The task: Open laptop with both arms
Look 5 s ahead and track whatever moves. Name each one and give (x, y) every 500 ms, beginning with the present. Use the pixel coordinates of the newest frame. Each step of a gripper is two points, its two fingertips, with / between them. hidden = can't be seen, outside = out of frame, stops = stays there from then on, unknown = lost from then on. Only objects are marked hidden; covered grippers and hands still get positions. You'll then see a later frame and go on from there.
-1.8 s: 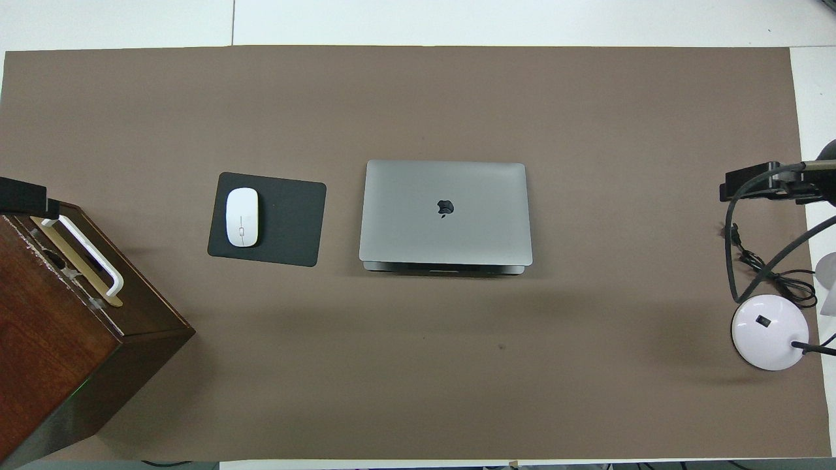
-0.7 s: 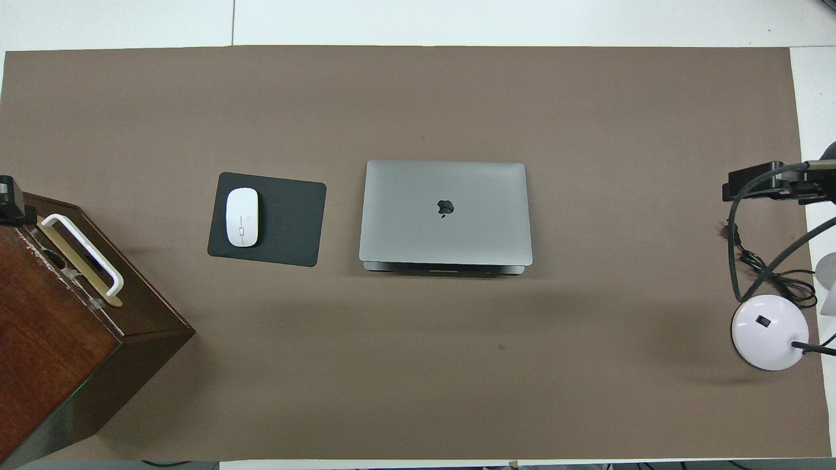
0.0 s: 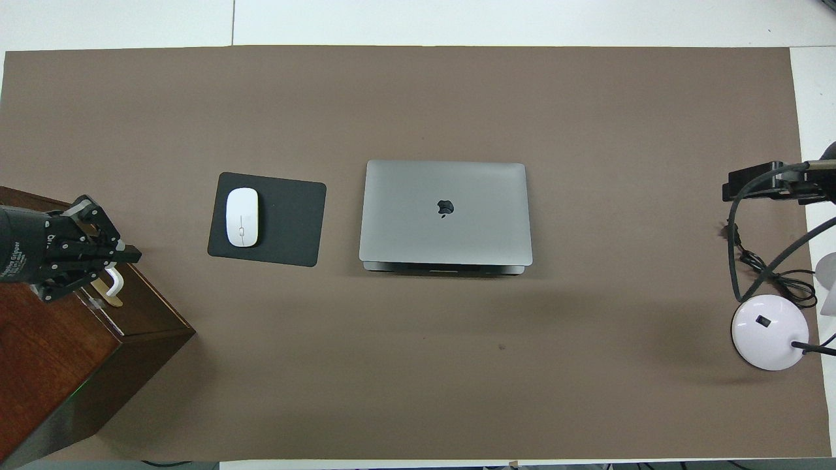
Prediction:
robot's left gripper: (134, 252)/(134, 253) (199, 243)/(199, 244) (238, 256)/(239, 256) (300, 276)/(300, 277) (322, 284)/(322, 285) (338, 282)/(339, 283) (352, 266)/(352, 266) (364, 253)/(364, 253) (369, 245)/(369, 245) (375, 245)/(375, 245) (376, 245)/(376, 245)
robot's right gripper: (800, 195)/(729, 192) (800, 195)/(728, 192) (780, 194)/(709, 194) (674, 194)/(604, 210) (594, 208)/(530, 242) (558, 204)/(513, 255) (517, 210)/(491, 267) (483, 222)/(472, 277) (471, 232)/(467, 279) (453, 249)/(454, 293) (449, 261)/(452, 302)

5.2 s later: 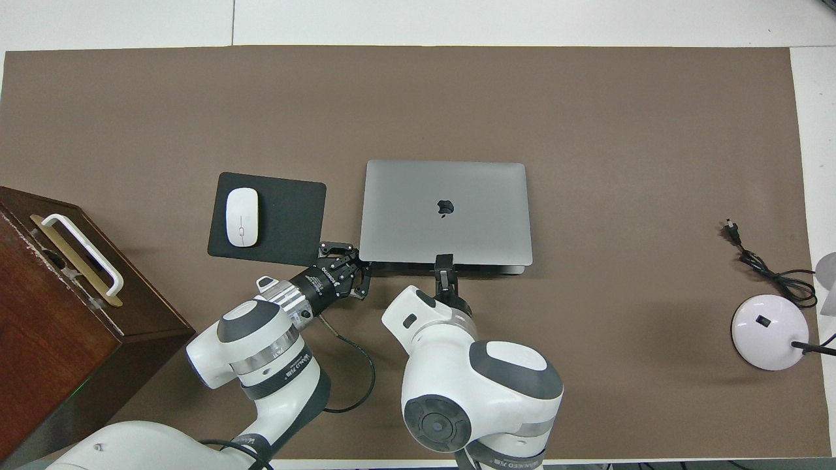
robot's right gripper: (447, 261)/(452, 302) (450, 256)/(455, 297) (450, 247)/(454, 288) (452, 238)/(457, 279) (449, 224)/(452, 266) (448, 218)/(451, 260) (446, 211)/(449, 253) (451, 192)/(454, 236) (454, 181)/(456, 225) (456, 173)/(459, 218) (456, 162)/(461, 208)

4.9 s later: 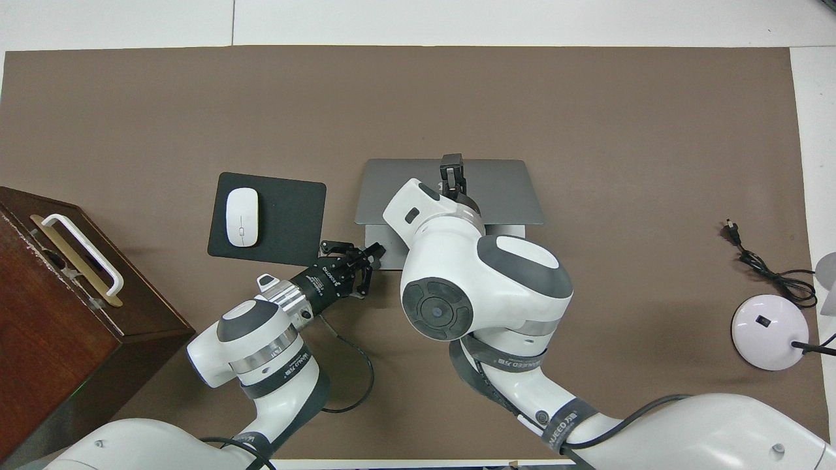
robot's right gripper: (456, 164)/(461, 209) (455, 154)/(461, 199) (456, 142)/(465, 187) (459, 128)/(466, 175) (455, 119)/(461, 167) (455, 109)/(460, 159) (454, 95)/(461, 146) (450, 87)/(457, 139) (450, 80)/(458, 131) (457, 80)/(461, 132) (469, 86)/(466, 142)

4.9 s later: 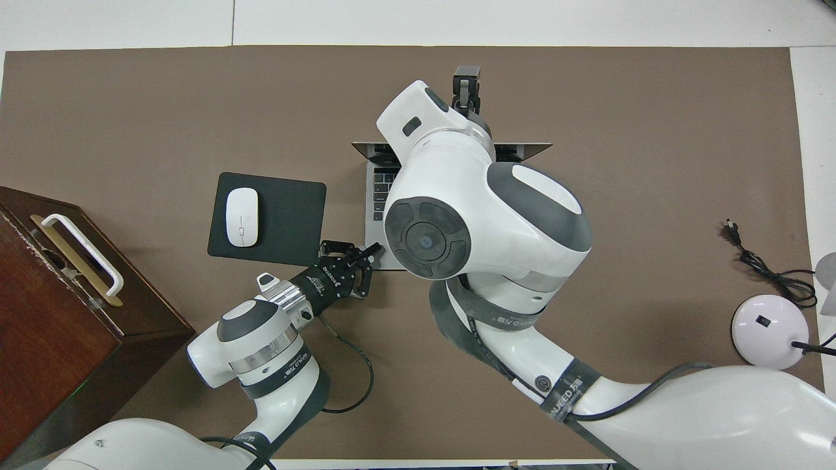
robot's left gripper: (377, 244)/(377, 244) (363, 232)/(364, 232) (340, 213)/(341, 214) (297, 168)/(297, 168) (207, 103)/(207, 104) (149, 74)/(149, 74) (121, 116)/(121, 116) (77, 181)/(77, 181) (62, 264)/(58, 266) (86, 237)/(35, 264) (132, 236)/(71, 257)
robot's right gripper: (470, 83)/(468, 138) (472, 99)/(463, 160) (512, 105)/(486, 173) (582, 101)/(537, 170) (680, 98)/(615, 161) (754, 128)/(673, 162) (816, 157)/(736, 173) (821, 188)/(747, 196) (805, 200)/(727, 204) stops

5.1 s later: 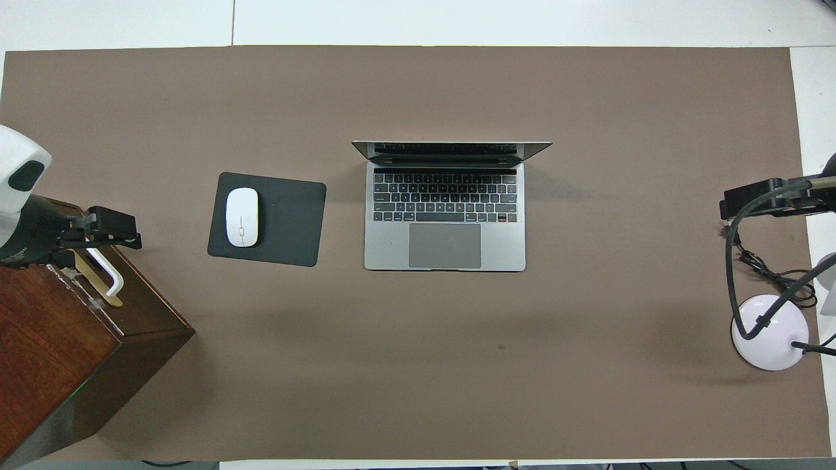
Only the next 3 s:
robot's left gripper: (136, 241)/(73, 259) (99, 225)/(36, 241) (100, 224)/(37, 240) (87, 209)/(22, 226) (92, 199)/(28, 215) (83, 203)/(15, 216) (101, 198)/(30, 206)

